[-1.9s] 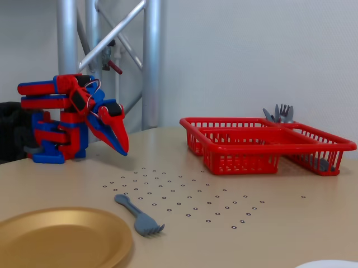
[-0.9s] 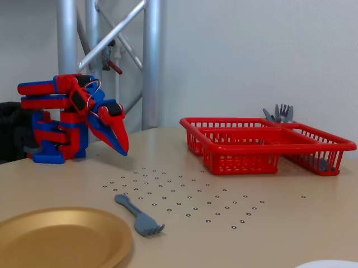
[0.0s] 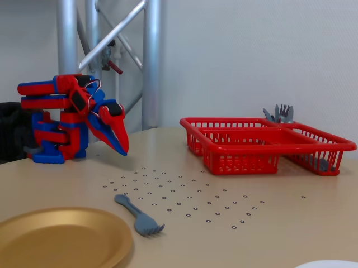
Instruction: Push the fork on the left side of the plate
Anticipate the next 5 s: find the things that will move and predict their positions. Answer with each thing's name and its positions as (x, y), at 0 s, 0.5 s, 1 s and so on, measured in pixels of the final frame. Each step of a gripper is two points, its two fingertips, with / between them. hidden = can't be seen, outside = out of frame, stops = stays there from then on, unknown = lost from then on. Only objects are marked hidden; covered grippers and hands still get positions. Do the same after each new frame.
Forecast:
grey plastic fork: (139, 217) (139, 217) (139, 217) (139, 217) (139, 217) (137, 217) (135, 218) (132, 219) (127, 220) stops
gripper: (129, 160)/(129, 160) (143, 145)/(143, 145) (167, 149)/(167, 149) (161, 178)/(161, 178) (153, 198)/(153, 198) (141, 202)/(141, 202) (133, 207)/(133, 207) (127, 211)/(127, 211) (123, 210)/(123, 210) (148, 198)/(148, 198) (165, 201)/(165, 201)

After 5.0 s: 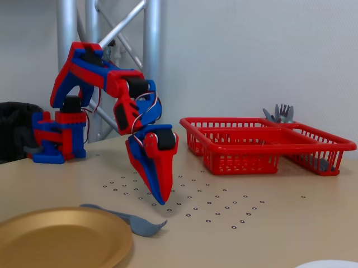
gripper: (165, 201)/(165, 201) (157, 210)/(157, 210) (139, 216)/(139, 216) (140, 215)/(140, 215) (138, 217)/(138, 217) (162, 179)/(162, 179) (181, 124)/(181, 124) (189, 72)/(189, 72) (164, 70)/(164, 70) (148, 102)/(148, 102) (140, 137)/(140, 137)

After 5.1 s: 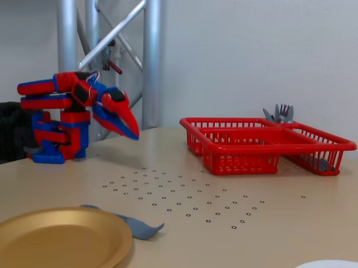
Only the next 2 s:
gripper: (141, 142)/(141, 142) (140, 149)/(140, 149) (128, 160)/(128, 160) stops

